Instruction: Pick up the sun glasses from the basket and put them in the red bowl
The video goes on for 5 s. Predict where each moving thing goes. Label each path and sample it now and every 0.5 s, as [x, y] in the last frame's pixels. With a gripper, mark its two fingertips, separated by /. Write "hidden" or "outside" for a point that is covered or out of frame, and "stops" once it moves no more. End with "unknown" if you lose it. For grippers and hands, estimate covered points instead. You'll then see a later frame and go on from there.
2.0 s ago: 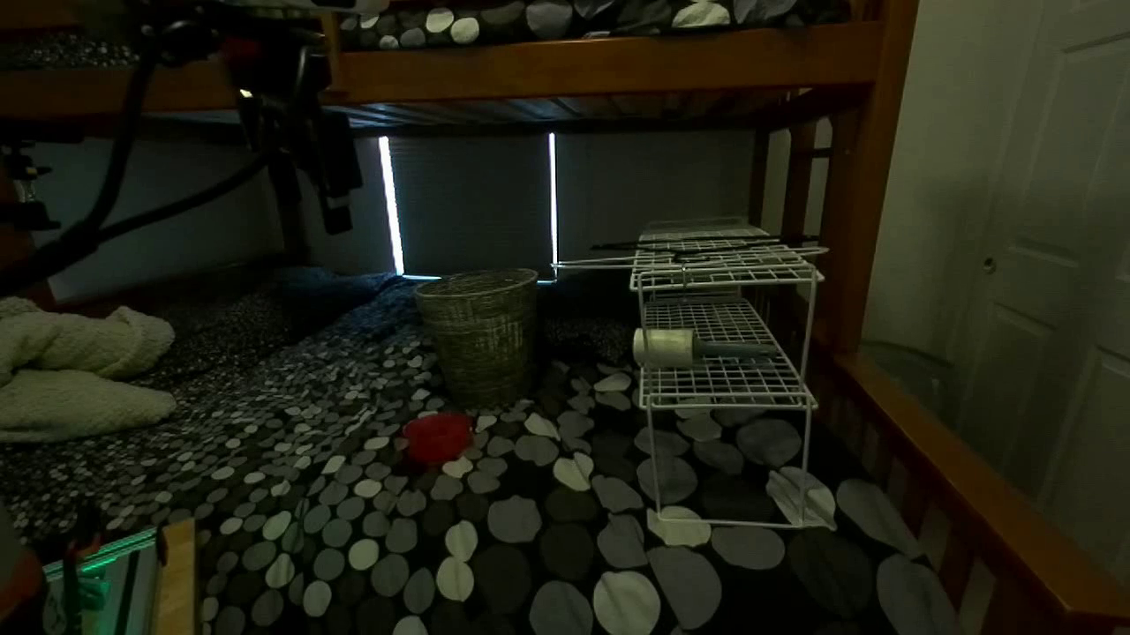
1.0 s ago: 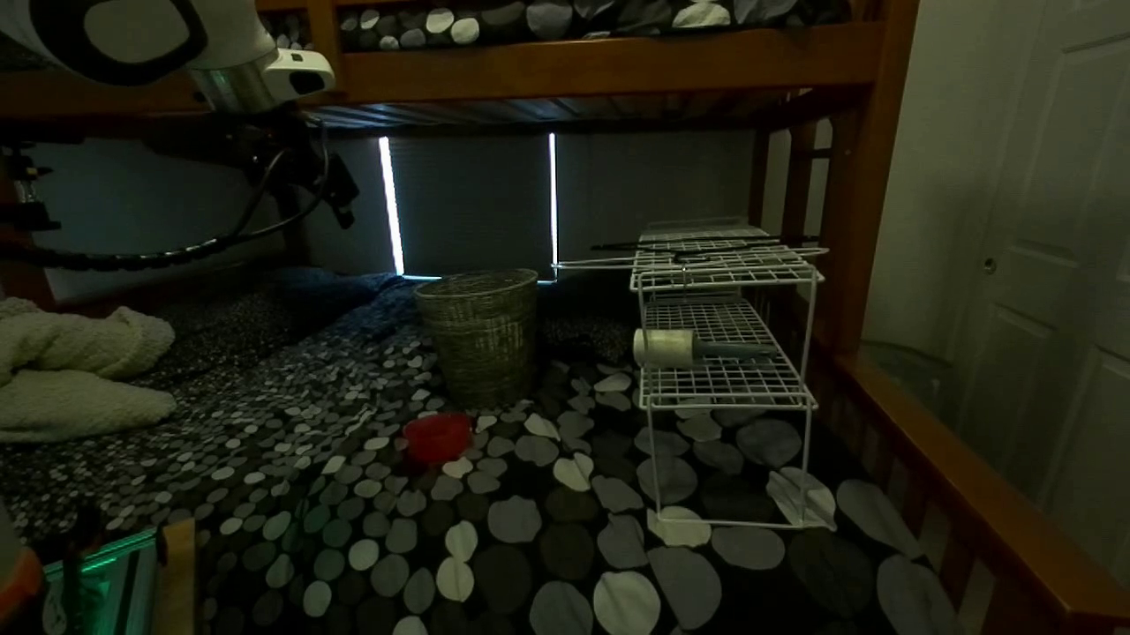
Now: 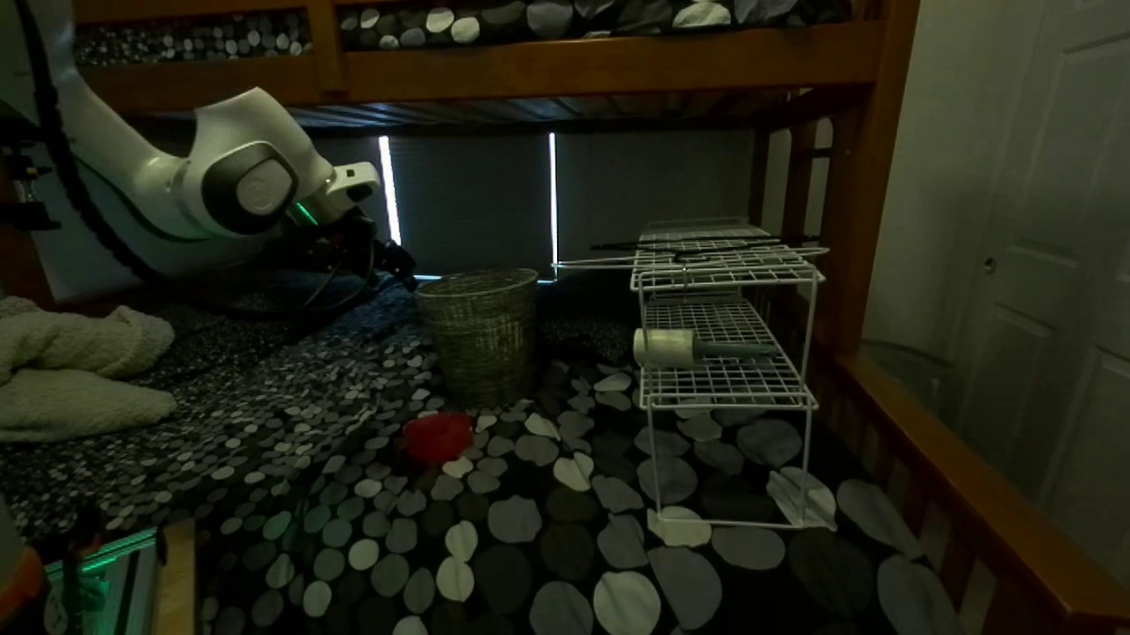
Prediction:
gripper: [415, 287]/[378, 284] [437, 289]/[401, 287] [438, 283]/[405, 279] [458, 253]/[425, 253] [457, 254]/[423, 253] [450, 262]/[413, 265] [464, 288]/[432, 293] [473, 271]/[444, 273] [479, 260]/[449, 261] [483, 207]/[452, 208] [487, 226]/[457, 229]

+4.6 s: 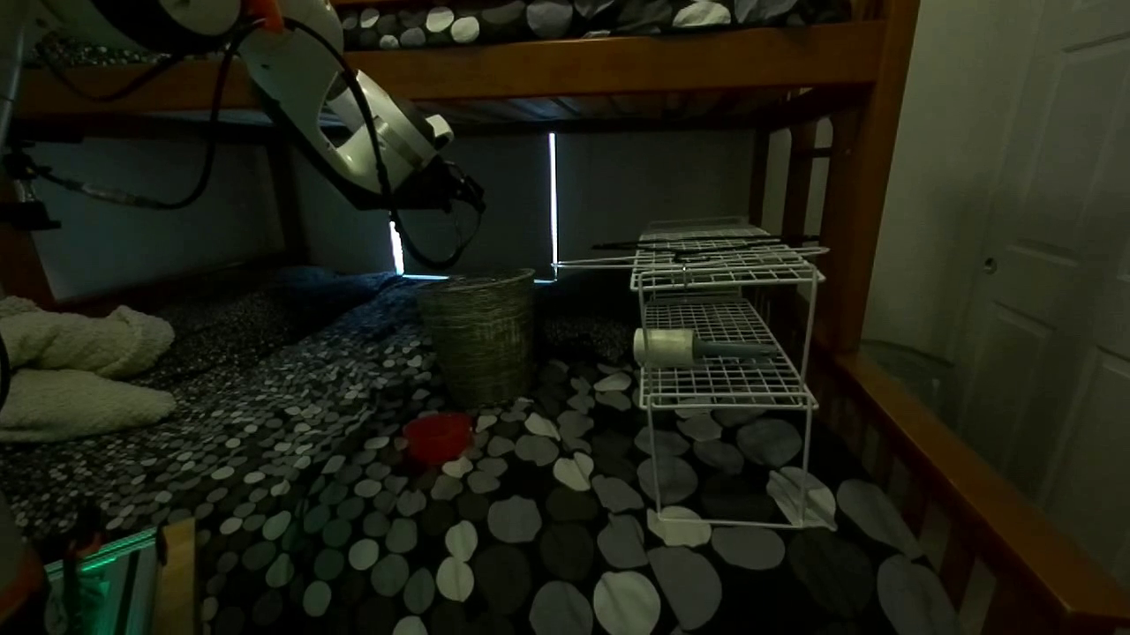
gripper: [483, 208]/[452, 209] [489, 231]/[459, 236] [489, 235]/[459, 239] [483, 278]/[454, 280] [483, 284]/[454, 285] [470, 299]/[442, 297] [486, 327]/[461, 327] [483, 336]/[473, 337] [481, 335]/[480, 335] [495, 282]/[495, 282] [499, 239]/[499, 239]

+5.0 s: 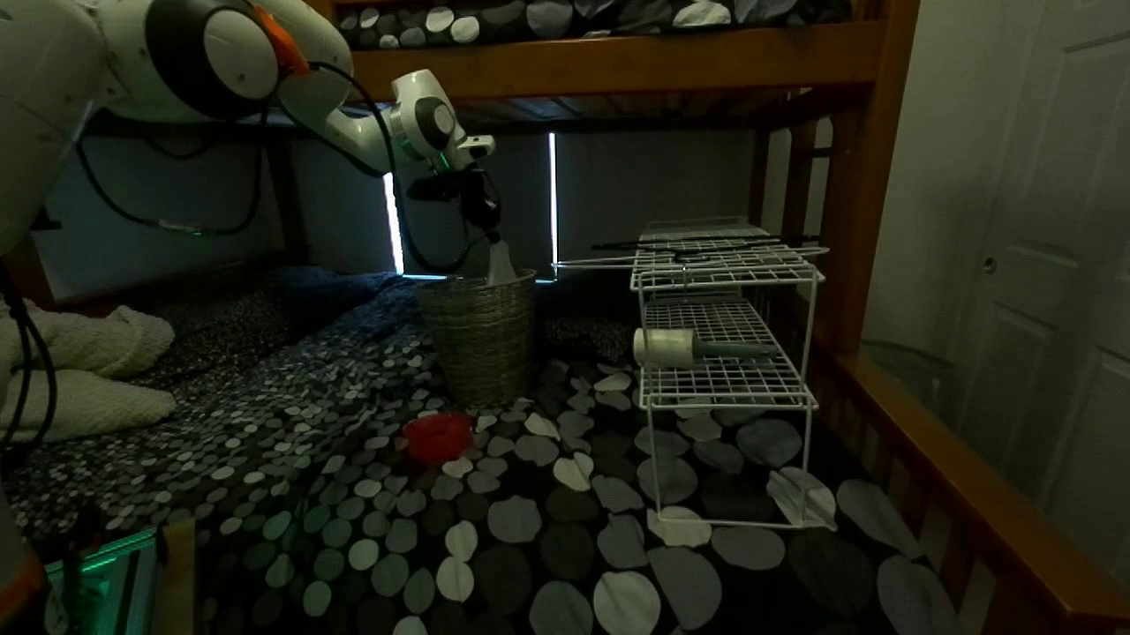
gripper: [499, 239]/[499, 239] [489, 224]/[489, 224] [474, 245]/[460, 241] [455, 288]/[429, 280] [470, 307]/[444, 301] [469, 323]/[456, 320] [468, 312]/[468, 312] [469, 272]/[469, 272] [472, 221]/[472, 221] [466, 210]/[466, 210] [441, 235]/[441, 235]

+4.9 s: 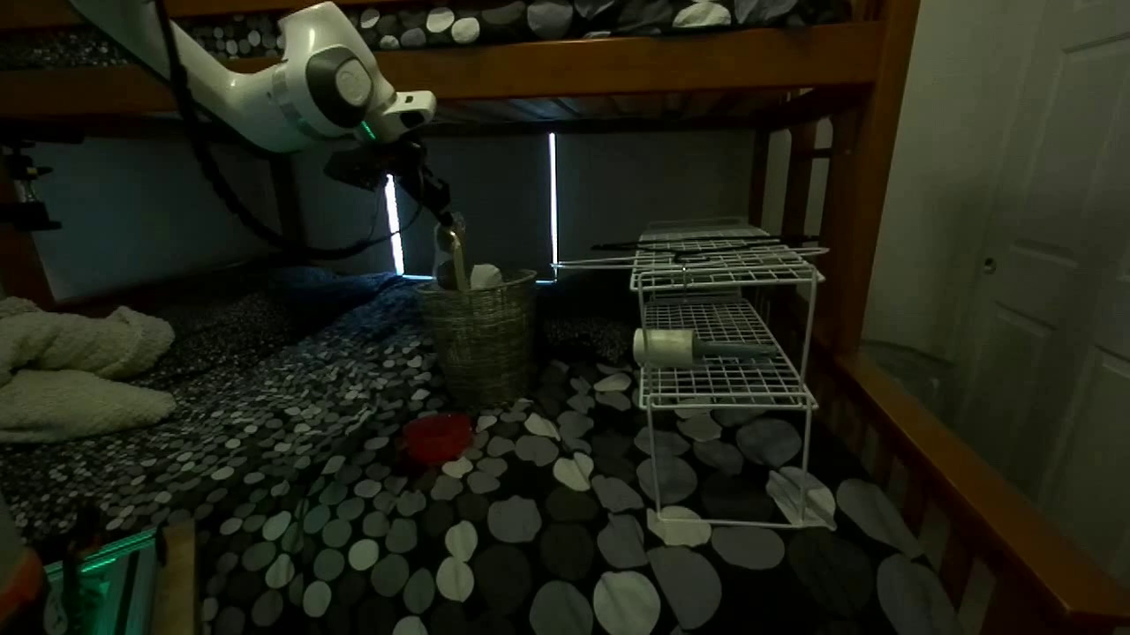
sunglasses: [450, 258] [437, 291] [412, 324] [391, 341] [397, 358] [414, 362] [423, 388] [428, 404] [432, 414] [434, 423] [425, 434]
gripper: [449, 222]/[449, 222] [444, 253]/[444, 253] [409, 290]/[409, 290] [394, 294]/[394, 294] [382, 323]/[382, 323] [400, 326]/[399, 326] [409, 351]/[409, 351] [420, 364]/[420, 364] [411, 383]/[411, 383] [419, 392]/[418, 392] [435, 397]/[409, 404]

